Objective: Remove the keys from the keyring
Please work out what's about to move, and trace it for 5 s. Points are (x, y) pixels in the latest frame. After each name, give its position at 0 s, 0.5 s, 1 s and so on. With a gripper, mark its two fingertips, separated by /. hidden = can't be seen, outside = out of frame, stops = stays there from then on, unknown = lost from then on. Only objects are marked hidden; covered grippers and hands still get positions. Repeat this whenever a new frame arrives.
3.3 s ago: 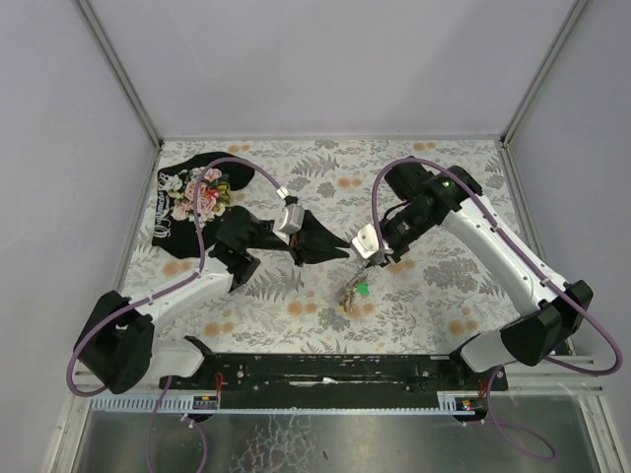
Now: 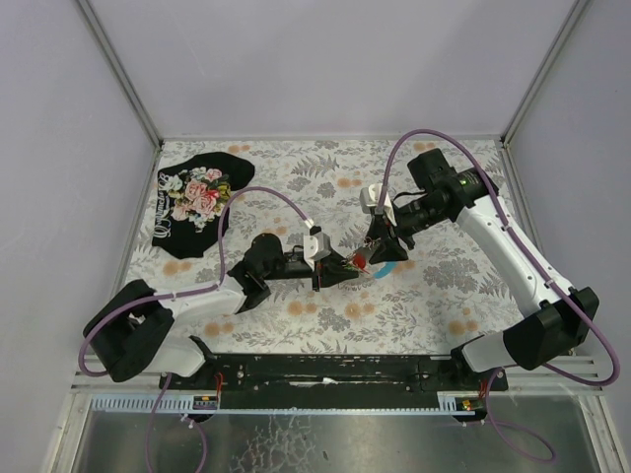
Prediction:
metal keyring plate with blue handle: (375, 258) (374, 254) (374, 249) (373, 245) (373, 240) (373, 239) (371, 241) (369, 244) stops
key with red tag: (359, 261) (357, 254) (356, 247) (355, 241) (353, 234) (354, 234) (354, 234) (353, 239) (345, 256) stops
robot's left gripper: (359, 269)/(360, 273) (358, 266)/(359, 273) (333, 237)/(341, 260) (343, 231)/(347, 239) (349, 228)/(354, 233) (354, 224)/(354, 224) (348, 220)/(348, 220) (341, 223)/(342, 223) (336, 230)/(339, 234) (339, 246)/(350, 255) (338, 246)/(350, 249)
robot's right gripper: (370, 262)/(365, 243) (366, 259)/(365, 257) (370, 235)/(370, 232) (369, 230)/(369, 227) (366, 229)/(366, 226) (367, 229)/(367, 227) (365, 231)/(365, 228) (365, 237)/(365, 234) stops

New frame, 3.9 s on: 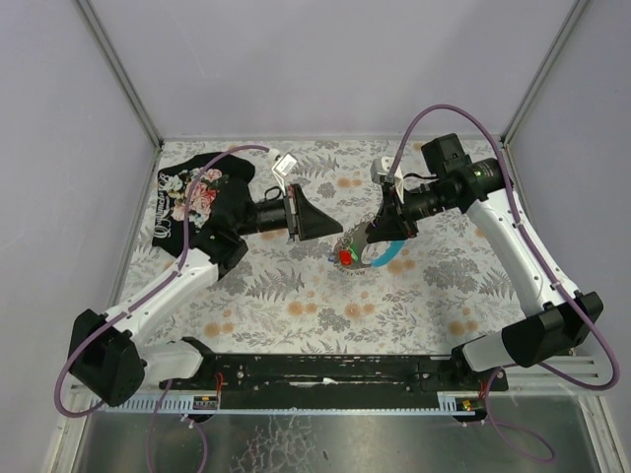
key with red tag: (345, 256) (344, 256) (345, 259) hidden (332, 248) (335, 249) (336, 249) (339, 250) (337, 254) (335, 251) (331, 247)
robot's left gripper: (342, 226)/(343, 227) (338, 242)/(346, 251) (339, 246)/(351, 250) (336, 243)/(342, 245) (335, 242)/(340, 244) (331, 240)/(335, 243) (331, 245)/(338, 251) (338, 245)/(345, 251) (340, 244)/(344, 247) (341, 239)/(342, 240) (338, 236)/(338, 236)

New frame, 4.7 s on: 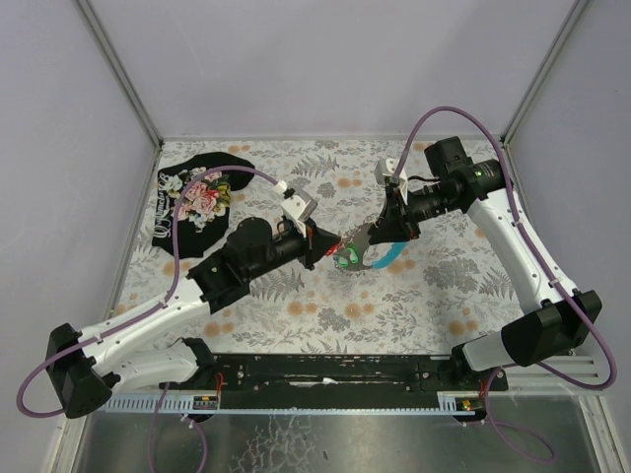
key with red tag: (333, 248) (329, 246) (326, 246) (326, 247) (324, 247) (325, 247) (326, 252) (329, 260) stops
key with green tag: (348, 257) (346, 259) (344, 261) (344, 262) (343, 263) (343, 262) (345, 264) (344, 267) (344, 270) stops
robot's left gripper: (340, 238)/(340, 239) (337, 236)/(338, 236) (333, 236)/(334, 237) (333, 238)/(334, 238) (332, 238)/(333, 239) (332, 239)/(332, 240) (333, 244)/(334, 245) (337, 257)/(337, 257) (339, 261)/(339, 262) (335, 255)/(335, 256) (333, 254)/(333, 255)
robot's right gripper: (369, 240)/(369, 238) (369, 242)/(369, 239) (368, 243)/(368, 241) (368, 244)/(368, 241) (367, 244)/(366, 242) (368, 245)/(367, 242) (368, 247)/(368, 245) (370, 247)/(369, 245) (369, 250)/(369, 248) stops

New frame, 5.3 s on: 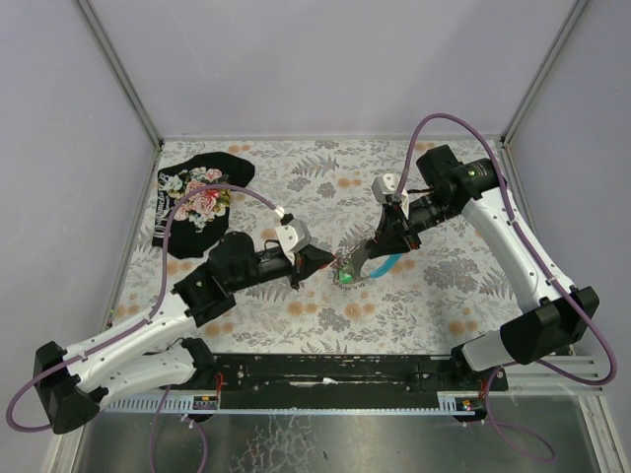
robot's left gripper: (335, 258)/(335, 258) (334, 257)/(335, 260) (326, 254)/(332, 269) (337, 260)/(342, 277) (335, 254)/(340, 268) (341, 254)/(345, 266) (345, 256)/(347, 265) (345, 258)/(346, 264) stops

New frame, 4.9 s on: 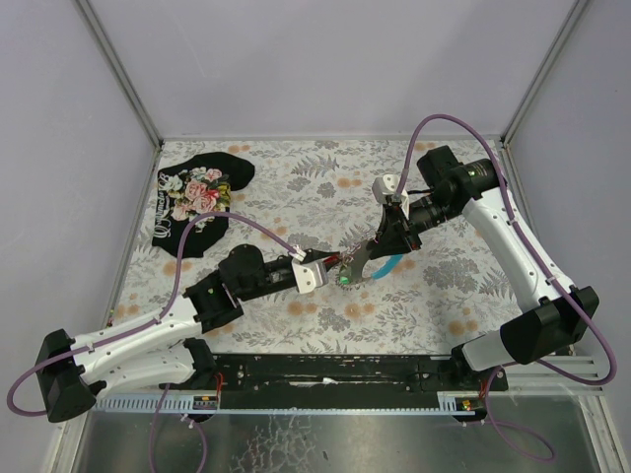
metal keyring plate with blue handle: (368, 260) (367, 260) (366, 259) (362, 257) (360, 259) (353, 264) (353, 269) (352, 270) (354, 271) (352, 274) (342, 281)
key with red tag: (332, 260) hidden hidden hidden hidden hidden (328, 271) (319, 272) (318, 275) stops
key with green tag: (344, 278) (342, 277) (341, 276) (338, 274) (337, 274) (333, 278) (337, 280) (337, 281) (341, 282) (339, 286) (330, 289)
robot's left gripper: (342, 256)/(343, 260) (342, 255)/(343, 257) (342, 256)/(342, 257) (335, 255)/(335, 256) (333, 253)/(334, 254) (331, 262)/(331, 263) (332, 268)/(332, 269) (331, 266)/(331, 266) (332, 271)/(333, 271) stops
robot's right gripper: (369, 256)/(369, 253) (369, 256)/(368, 253) (368, 255)/(367, 252) (363, 251)/(362, 249) (361, 250)/(360, 247) (353, 262)/(352, 260) (355, 261)/(354, 259) (355, 265)/(354, 263) (358, 267)/(357, 265) (354, 266)/(353, 264) (352, 272)/(351, 269)

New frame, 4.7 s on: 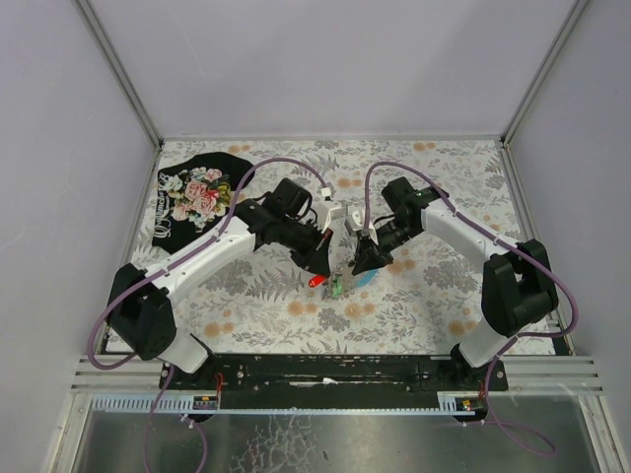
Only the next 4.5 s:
metal keyring plate with blue handle: (351, 276) (334, 285) (336, 285) (337, 284) (336, 281) stops
key with red tag: (317, 280) (317, 279) (318, 278) (319, 275) (320, 270) (321, 265) (321, 262) (321, 263) stops
key with green tag: (337, 287) (324, 292) (326, 290) (329, 287) (332, 282) (335, 276) (337, 273) (335, 275) (333, 277) (331, 280)
robot's left gripper: (329, 275)/(330, 275) (330, 272)/(330, 272) (331, 270)/(331, 271) (332, 268)/(333, 268) (333, 259)/(333, 259) (336, 256)/(336, 257) (337, 257)/(337, 257) (336, 258)/(336, 258) (336, 261)/(337, 261) (335, 263)/(335, 264)
robot's right gripper: (352, 272)/(352, 270) (355, 272)/(352, 263) (360, 270)/(355, 259) (356, 269)/(353, 262) (351, 262)/(347, 252) (344, 257)/(341, 247) (340, 257)/(339, 251) (340, 258)/(338, 250) (338, 259)/(336, 253) (337, 261)/(335, 255)

